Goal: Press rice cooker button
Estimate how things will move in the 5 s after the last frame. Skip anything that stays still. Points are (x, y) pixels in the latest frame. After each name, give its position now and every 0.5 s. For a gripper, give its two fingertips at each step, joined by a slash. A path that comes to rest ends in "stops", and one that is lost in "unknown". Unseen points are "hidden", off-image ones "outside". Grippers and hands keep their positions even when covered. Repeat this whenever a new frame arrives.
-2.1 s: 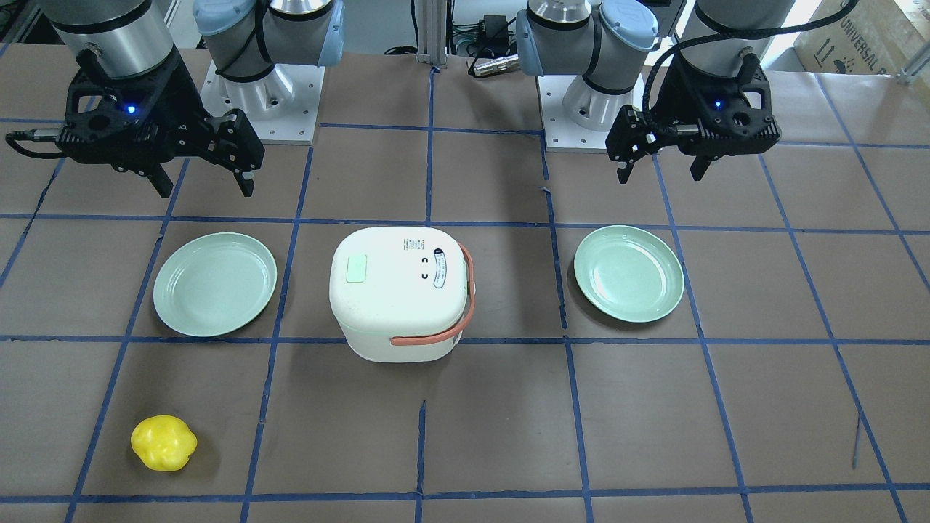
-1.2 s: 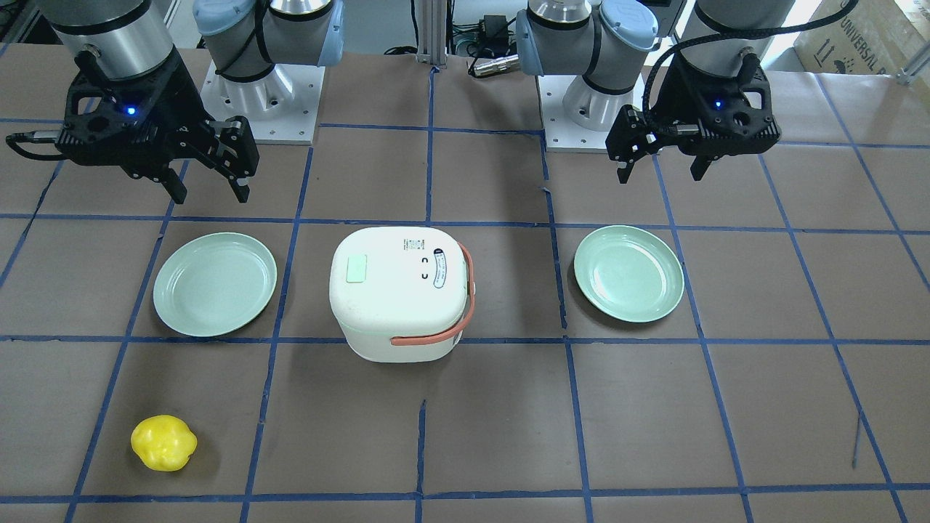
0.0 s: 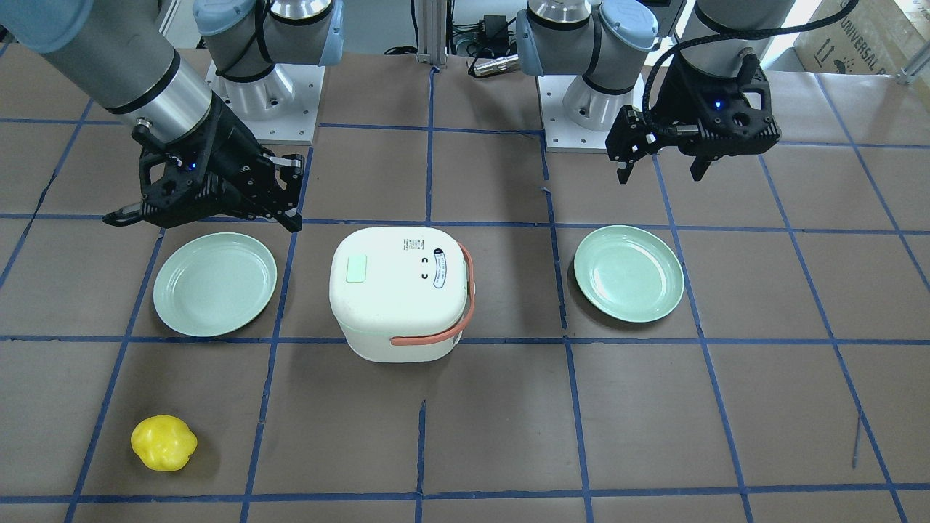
robot's right gripper: (296, 223)/(295, 223) (315, 237)/(315, 237) (335, 246)/(335, 246) (342, 248)/(342, 249) (349, 255)/(349, 255) (354, 263)/(354, 263) stops

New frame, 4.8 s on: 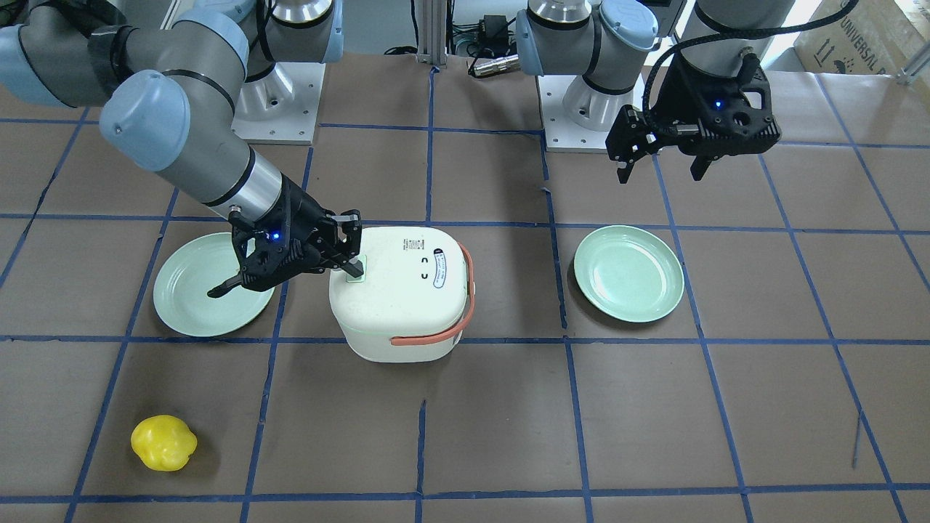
robot's right gripper: (357, 267)/(357, 267) (356, 268)/(356, 268) (355, 260)/(353, 262) (346, 218)/(309, 234) (303, 210)/(233, 223) (246, 202)/(170, 205) (231, 184)/(154, 184) (231, 199)/(157, 197) (246, 209)/(174, 213) (267, 209)/(194, 216) (271, 207)/(200, 214)

